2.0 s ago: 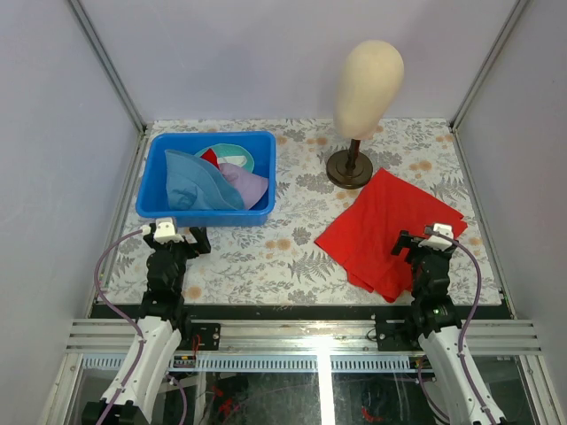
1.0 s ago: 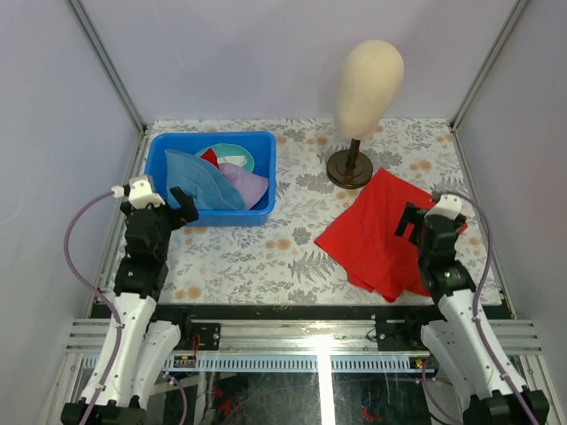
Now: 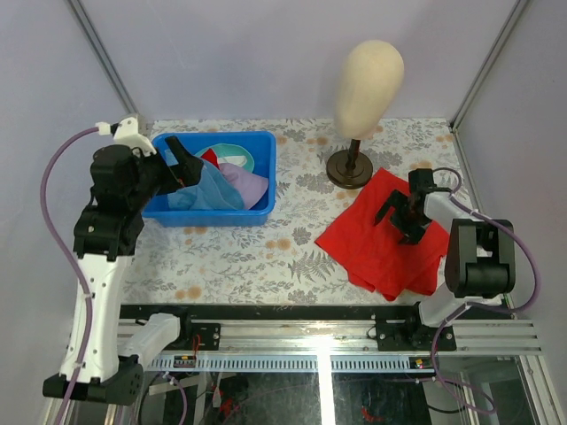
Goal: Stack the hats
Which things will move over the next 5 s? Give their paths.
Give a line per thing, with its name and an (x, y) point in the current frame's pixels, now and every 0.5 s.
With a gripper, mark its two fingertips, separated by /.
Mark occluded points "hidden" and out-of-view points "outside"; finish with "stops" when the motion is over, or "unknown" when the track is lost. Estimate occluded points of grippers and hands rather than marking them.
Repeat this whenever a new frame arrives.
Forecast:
blue bucket hat: (197, 183) (197, 183) (197, 183) (197, 183) (197, 181) (200, 175) (204, 168) (206, 163) stops
red bucket hat: (198, 180) (198, 180) (198, 180) (198, 180) (198, 179) (200, 174) (204, 167) (206, 163) stops
red cloth: (392, 235) (399, 208) (411, 190) (414, 186) (414, 186) (415, 184) (416, 182) (419, 179) (424, 176) stops
mannequin head with stand: (364, 109) (364, 109) (364, 109) (364, 109) (364, 109) (364, 109) (364, 109) (364, 109) (364, 109) (363, 109) (353, 118)
blue plastic bin: (208, 178) (208, 178) (208, 178) (208, 178) (208, 177) (211, 171) (215, 164) (218, 159) stops
lavender hat: (237, 186) (237, 186) (237, 186) (237, 186) (237, 185) (238, 180) (240, 173) (241, 168) stops
teal hat: (219, 167) (219, 167) (219, 167) (219, 167) (219, 167) (221, 161) (225, 155) (227, 151) stops
robot's left gripper: (173, 169)/(205, 162) (184, 177)/(215, 169) (183, 193)/(214, 185) (195, 232)/(223, 218) (200, 225)/(225, 210) (208, 211)/(230, 195) (205, 188)/(227, 170) (193, 166)/(219, 150) (191, 163)/(217, 148) (186, 164)/(213, 149) (180, 158)/(206, 141)
robot's right gripper: (376, 225)/(400, 242) (388, 201)/(410, 218) (412, 142)/(435, 155) (418, 130)/(445, 146) (391, 169)/(413, 187) (373, 171)/(382, 186) (374, 180)/(378, 186) (399, 161)/(404, 168) (382, 144)/(387, 152) (370, 141)/(374, 147) (348, 153)/(352, 159)

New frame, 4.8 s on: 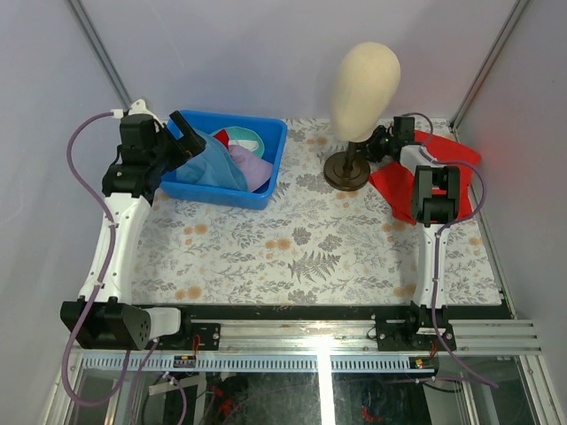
blue bucket hat: (206, 163) (206, 163) (206, 163) (206, 163) (206, 163) (206, 163) (206, 163) (201, 139) (210, 111) (248, 84) (254, 94)
mannequin head with stand: (361, 112) (336, 133) (323, 146) (316, 155) (313, 169) stops
robot's left gripper: (179, 158)/(206, 141) (184, 159)/(209, 143) (190, 168)/(214, 152) (187, 170)/(211, 154) (178, 176)/(194, 156) (182, 172)/(196, 153) (190, 169)/(190, 169) (181, 128)/(181, 128) (187, 84)/(187, 84) (221, 37)/(221, 37) (228, 42)/(228, 42)
robot's right gripper: (353, 147)/(357, 153) (333, 169)/(338, 175) (317, 182)/(322, 188) (311, 186)/(317, 191) (314, 199)/(321, 205) (318, 201)/(326, 208) (325, 202)/(334, 210) (346, 170)/(360, 176) (361, 112)/(378, 113) (338, 84)/(340, 86) (328, 67)/(326, 68)

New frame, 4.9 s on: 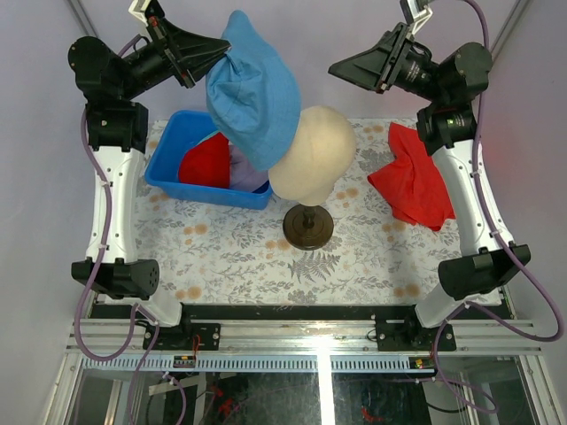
blue bucket hat: (253, 94) (256, 94) (263, 103) (273, 118) (305, 139) (316, 148) (317, 150) stops
robot's left gripper: (228, 41)/(228, 41) (229, 41)/(229, 41) (236, 62)/(236, 62) (248, 70)/(248, 70) (269, 80)/(268, 77) (268, 95)/(266, 87) (252, 141)/(252, 131) (264, 153)/(266, 142) (273, 154)/(274, 145) (274, 155)/(274, 155) (273, 162)/(273, 162)
robot's right gripper: (331, 66)/(328, 68) (299, 81)/(298, 85) (289, 95)/(289, 95) (305, 113)/(305, 113) (347, 128)/(347, 128) (358, 147)/(358, 147) (357, 164)/(357, 164) stops

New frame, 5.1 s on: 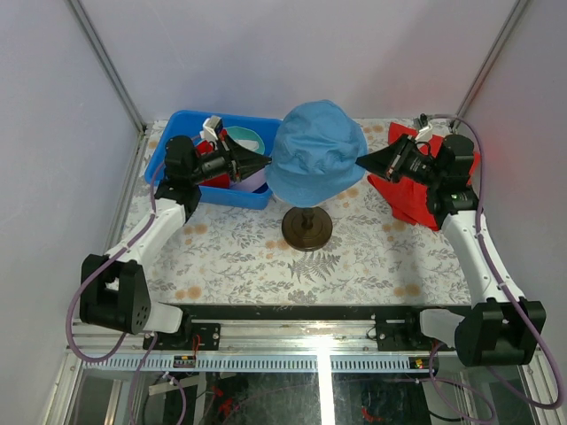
robot's left gripper: (274, 161)/(274, 161) (277, 156)/(277, 156) (277, 154)/(277, 154) (277, 154)/(277, 154) (277, 153)/(277, 153) (277, 153)/(277, 153) (277, 155)/(277, 155) (274, 159)/(274, 159) (272, 162)/(272, 160) (235, 152)/(238, 145) (187, 159)/(193, 154)
robot's right gripper: (357, 161)/(358, 161) (360, 168)/(365, 175) (378, 121)/(381, 127) (374, 116)/(371, 124) (364, 117)/(359, 125) (357, 125)/(357, 125) (355, 141)/(355, 141) (348, 146)/(348, 146) (342, 156)/(344, 161) (346, 155)/(351, 164) (351, 161)/(357, 170)

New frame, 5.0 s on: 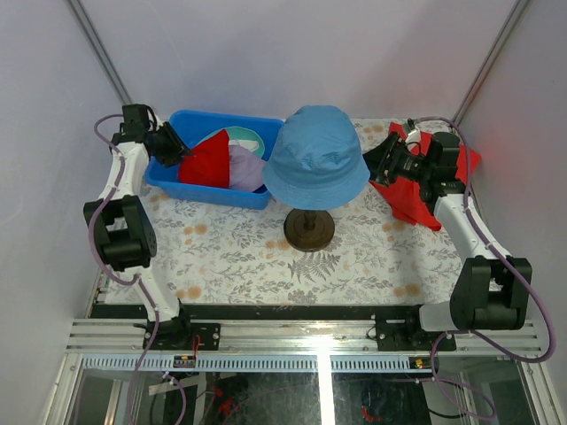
red bucket hat: (206, 163) (206, 163) (207, 163) (205, 155) (196, 116) (208, 72) (255, 67) (258, 65) (263, 68) (266, 82) (282, 98)
robot's left gripper: (185, 158)/(191, 153) (168, 170)/(177, 162) (181, 168)/(188, 161) (191, 160)/(191, 160) (177, 100)/(177, 100) (181, 43)/(181, 43) (228, 34)/(228, 34) (234, 32)/(234, 32) (238, 31)/(238, 31) (240, 43)/(240, 43) (258, 62)/(258, 62)
robot's right gripper: (352, 161)/(358, 171) (356, 157)/(362, 170) (356, 157)/(362, 171) (357, 153)/(366, 167) (369, 114)/(379, 125) (386, 74)/(395, 82) (336, 73)/(344, 76) (291, 88)/(306, 90) (283, 81)/(297, 83) (287, 81)/(287, 81) (304, 104)/(304, 104)

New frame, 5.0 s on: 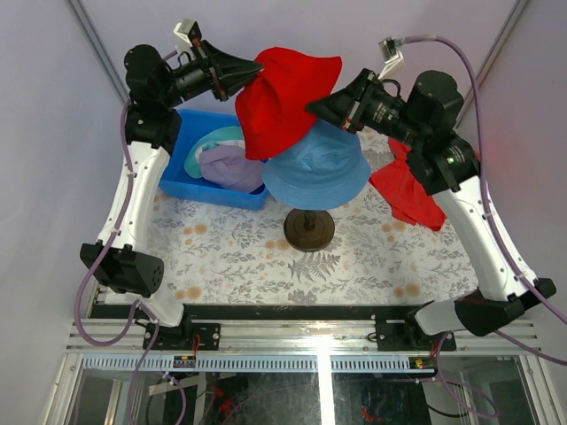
red bucket hat: (284, 99) (304, 121) (316, 144) (316, 147) (316, 147) (316, 147) (316, 147) (318, 146) (318, 147) (318, 147) (324, 143)
robot's left gripper: (261, 65)/(261, 65) (283, 89)/(283, 89) (281, 101)/(281, 92) (250, 147)/(248, 135) (258, 167)/(257, 154) (265, 171)/(265, 158) (267, 175)/(268, 161) (271, 177)/(269, 163) (272, 168)/(271, 163) (273, 169)/(273, 169) (277, 161)/(277, 161)
robot's right gripper: (307, 105)/(307, 105) (326, 140)/(326, 140) (343, 169)/(343, 169) (342, 171)/(342, 171) (340, 170)/(340, 170) (341, 169)/(341, 169) (341, 169)/(341, 169) (341, 168)/(342, 168) (341, 168)/(341, 168) (341, 172)/(345, 175) (392, 147)/(411, 152)

